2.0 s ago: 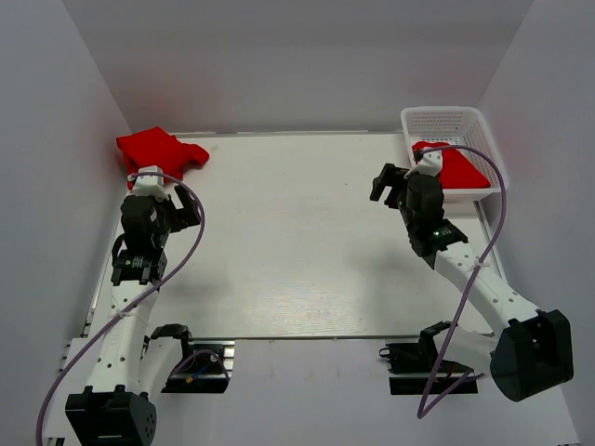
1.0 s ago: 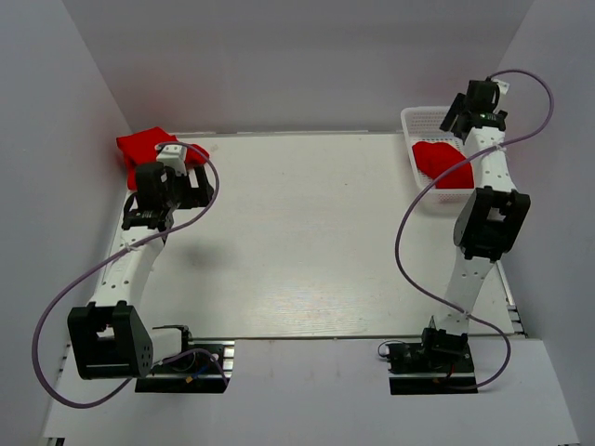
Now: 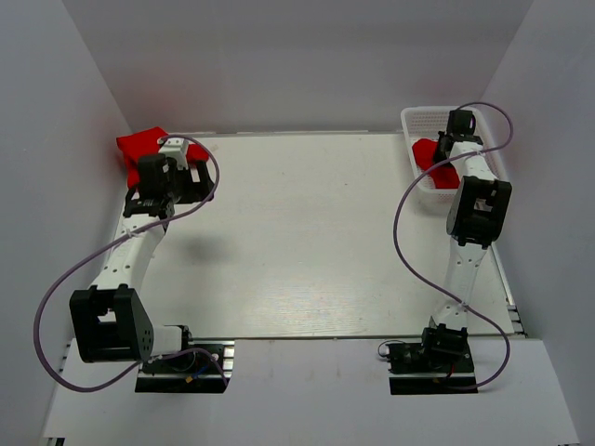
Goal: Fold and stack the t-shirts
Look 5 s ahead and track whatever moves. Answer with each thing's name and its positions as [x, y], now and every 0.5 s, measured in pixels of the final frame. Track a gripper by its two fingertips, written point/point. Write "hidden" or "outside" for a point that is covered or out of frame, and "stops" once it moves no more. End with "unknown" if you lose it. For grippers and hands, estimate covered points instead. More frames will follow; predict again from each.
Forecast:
red t-shirt: [447, 166] [451, 87] [346, 116] [317, 170] [306, 212] [302, 229] stops
robot's left gripper: [186, 187]/[214, 186] [187, 170]/[214, 169] [180, 187]/[208, 182] [174, 193]/[204, 188] [174, 193]/[203, 189] [176, 195]/[205, 191] [178, 201]/[207, 197] [182, 202]/[210, 198] [178, 203]/[208, 202] [179, 208]/[208, 207] [179, 211]/[208, 209]
robot's right gripper: [442, 164]/[442, 164] [470, 90]/[471, 90] [363, 83]/[363, 82] [308, 176]/[309, 175] [299, 209]/[299, 208] [295, 214]/[316, 205] [313, 221]/[336, 217] [315, 223]/[338, 220] [325, 184]/[351, 178] [322, 206]/[346, 198] [318, 226]/[332, 223]

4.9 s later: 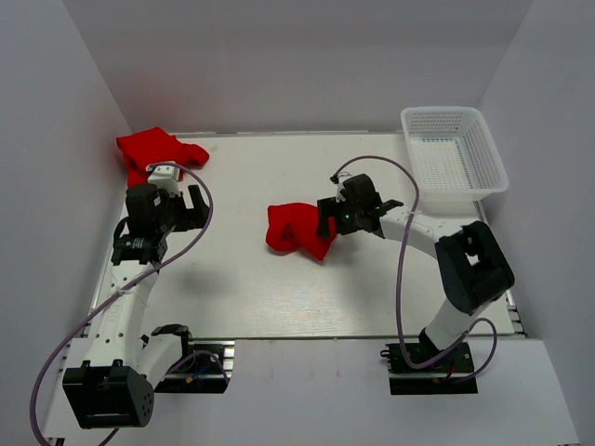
red t-shirt: [303, 229] [297, 227] [314, 143] [296, 205] [279, 246] [280, 270] [281, 276] [279, 276] [284, 268] [295, 252] [306, 236]
robot's left gripper: [179, 210]/[208, 208] [177, 212]/[207, 210] [174, 203]/[204, 200] [168, 194]/[199, 190] [168, 195]/[199, 191] [165, 198]/[196, 193] [169, 209]/[199, 204] [170, 218]/[200, 212] [169, 221]/[199, 216] [173, 223]/[202, 217] [174, 219]/[203, 213]
robot's right gripper: [317, 231]/[340, 226] [320, 212]/[320, 212] [314, 96]/[314, 96] [292, 122]/[292, 122] [293, 142]/[293, 142] [289, 220]/[289, 220] [283, 255]/[297, 238] [279, 272]/[290, 251] [276, 247]/[285, 237] [305, 229]/[320, 221] [296, 195]/[321, 183]

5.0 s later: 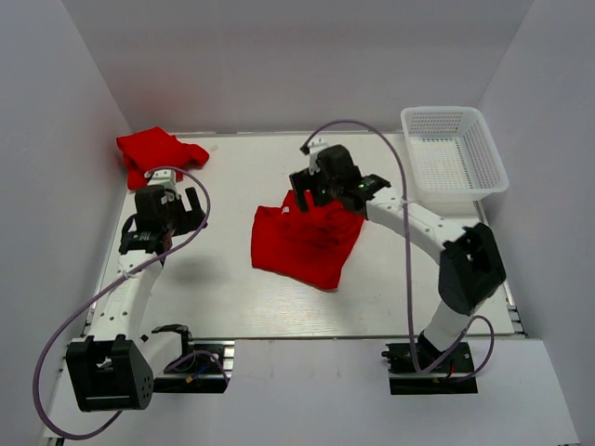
red t-shirt: [306, 236] [306, 236] [306, 236] [306, 236] [306, 236] [306, 236] [306, 236] [306, 236] [306, 236] [309, 233] [348, 214]
robot's left gripper: [174, 220]/[203, 214] [178, 202]/[206, 195] [189, 201]/[215, 197] [200, 201]/[225, 197] [195, 210]/[221, 207] [194, 211]/[220, 208] [195, 208]/[221, 205] [195, 208]/[221, 205] [200, 207]/[225, 205] [216, 206]/[239, 209] [248, 219]/[269, 223]
robot's right gripper: [296, 202]/[320, 190] [333, 152]/[364, 145] [350, 163]/[378, 161] [331, 206]/[354, 197] [292, 215]/[308, 201] [294, 217]/[309, 205] [329, 198]/[347, 189] [337, 214]/[352, 206] [344, 210]/[344, 210] [347, 183]/[347, 183] [376, 167]/[376, 167]

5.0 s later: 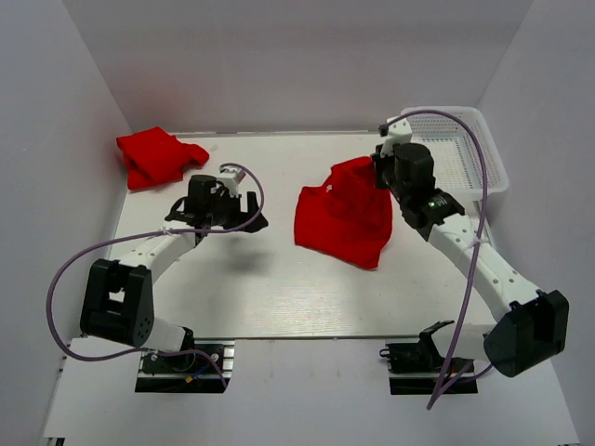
red t-shirt: [348, 214] [352, 218] [354, 218] [332, 201] [307, 187] [304, 126] [296, 101] [291, 141] [292, 206] [292, 255] [293, 256]
robot's left gripper: [246, 219]/[267, 223] [282, 234]/[300, 237] [308, 228]/[310, 228] [290, 165]/[290, 165] [262, 79]/[262, 79] [208, 73]/[208, 73] [143, 56]/[143, 56] [150, 83]/[150, 83] [222, 206]/[222, 206] [233, 238]/[233, 238] [222, 242]/[222, 242]
robot's right gripper: [376, 163]/[376, 163] [375, 186]/[375, 186] [379, 185]/[379, 185] [391, 176]/[391, 176] [367, 227]/[367, 227] [406, 151]/[406, 151] [454, 63]/[454, 63] [434, 110]/[434, 110] [369, 269]/[369, 269] [339, 220]/[362, 213] [287, 259]/[303, 243]

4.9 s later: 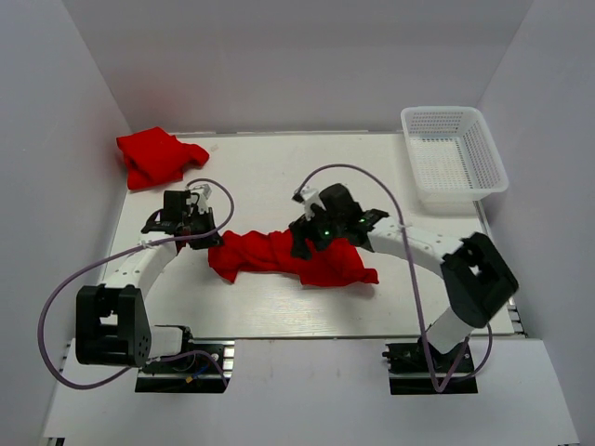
red t-shirt: [293, 256] [293, 256] [289, 251] [282, 209] [280, 163] [276, 168] [273, 192] [273, 220] [293, 242] stops
robot's left gripper: [223, 242]/[223, 242] [220, 243]/[220, 243] [218, 241]/[218, 241] [184, 65]/[184, 65] [146, 53]/[146, 53] [146, 53]/[146, 53] [114, 29]/[114, 29] [257, 99]/[257, 99] [327, 164]/[332, 167] [252, 142]/[278, 148] [198, 233]/[225, 225]
robot's right gripper: [291, 253]/[307, 238] [266, 251]/[281, 233] [287, 232]/[287, 232] [332, 98]/[332, 98] [378, 84]/[378, 84] [369, 97]/[369, 97] [350, 132]/[350, 132] [332, 234]/[332, 234] [356, 284]/[369, 281] [331, 200]/[361, 191] [335, 167]/[361, 162]

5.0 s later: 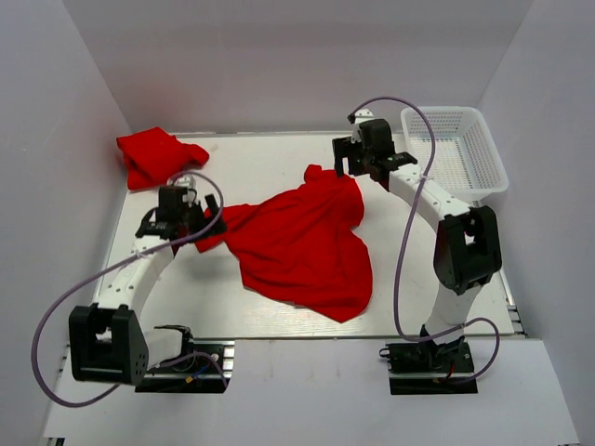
red t-shirt: [297, 244] [297, 244] [297, 244] [297, 244] [297, 244] [297, 240] [297, 203] [295, 136] [290, 136] [285, 211] [281, 284]
robot's left gripper: [198, 233]/[225, 225] [193, 256]/[214, 243] [197, 251]/[214, 240] [205, 240]/[205, 240] [206, 244]/[206, 244] [208, 245]/[208, 245] [194, 159]/[194, 159] [147, 65]/[147, 65] [67, 34]/[67, 34] [47, 106]/[47, 106] [183, 195]/[183, 195]
robot's right gripper: [335, 167]/[361, 162] [333, 175]/[355, 170] [337, 176]/[359, 172] [335, 182]/[357, 178] [336, 186]/[357, 183] [343, 185]/[353, 184] [355, 167]/[355, 167] [420, 79]/[420, 79] [490, 63]/[490, 63] [530, 130]/[530, 130] [398, 211]/[398, 211]

